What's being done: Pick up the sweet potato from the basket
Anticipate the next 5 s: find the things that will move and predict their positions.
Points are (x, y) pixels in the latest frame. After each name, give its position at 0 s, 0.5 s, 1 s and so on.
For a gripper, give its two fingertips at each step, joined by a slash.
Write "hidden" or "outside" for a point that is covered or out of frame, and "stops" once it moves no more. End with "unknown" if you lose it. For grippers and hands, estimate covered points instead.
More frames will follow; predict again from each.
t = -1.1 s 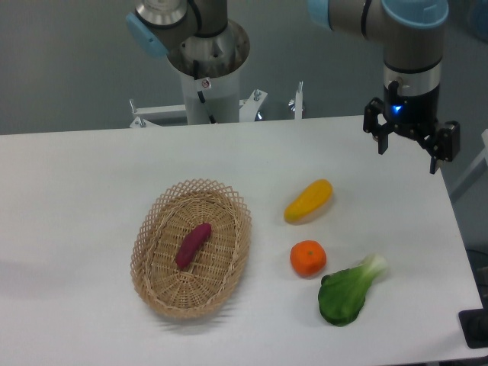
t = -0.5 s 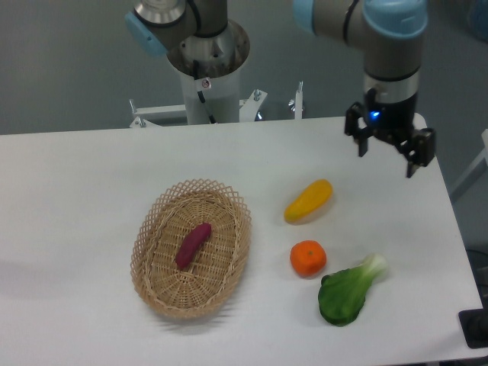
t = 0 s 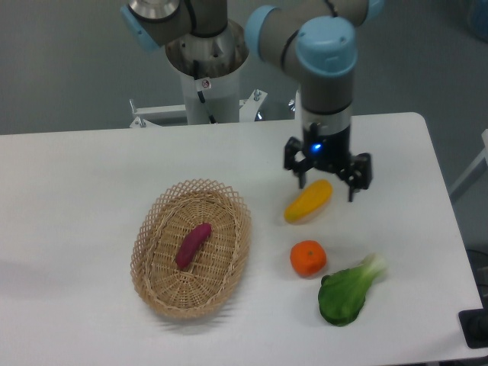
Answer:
purple sweet potato: (193, 245) (193, 245) (193, 245) (193, 245) (193, 245) (193, 245) (194, 246) (200, 246) (278, 241) (362, 223) (394, 210)
gripper: (349, 198)/(303, 187) (279, 227)/(236, 214) (214, 253)/(177, 233) (198, 256)/(163, 237) (201, 258)/(167, 240) (201, 258)/(172, 243) (195, 256)/(180, 248) (197, 256)/(184, 248) (269, 256)/(253, 249) (372, 231)/(354, 223) (409, 215)/(390, 207)

